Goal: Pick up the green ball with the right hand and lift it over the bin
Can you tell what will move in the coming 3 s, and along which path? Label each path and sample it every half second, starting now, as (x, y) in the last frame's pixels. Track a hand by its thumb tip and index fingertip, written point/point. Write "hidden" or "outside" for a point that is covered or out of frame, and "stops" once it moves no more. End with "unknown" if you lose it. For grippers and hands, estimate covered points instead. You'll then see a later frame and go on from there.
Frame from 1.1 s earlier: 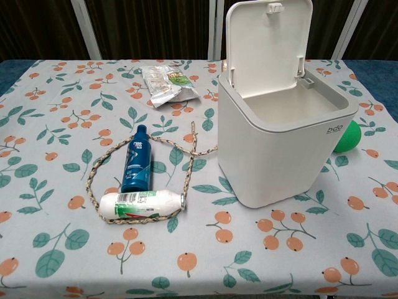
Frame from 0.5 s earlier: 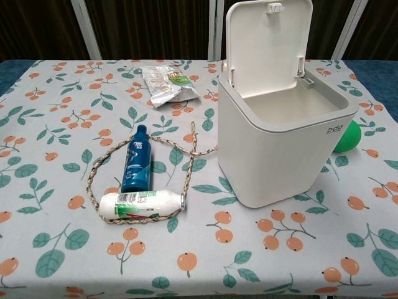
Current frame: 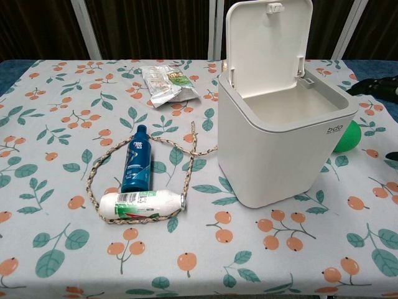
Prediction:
green ball: (344, 135) (344, 135) (346, 134) (359, 116) (391, 40) (355, 52) (319, 68)
right robot hand: (386, 156)/(347, 92) (359, 159)/(338, 100) (351, 156)/(336, 113) (353, 151)/(340, 115) outside (342, 95)/(305, 44) (324, 101)/(282, 23)

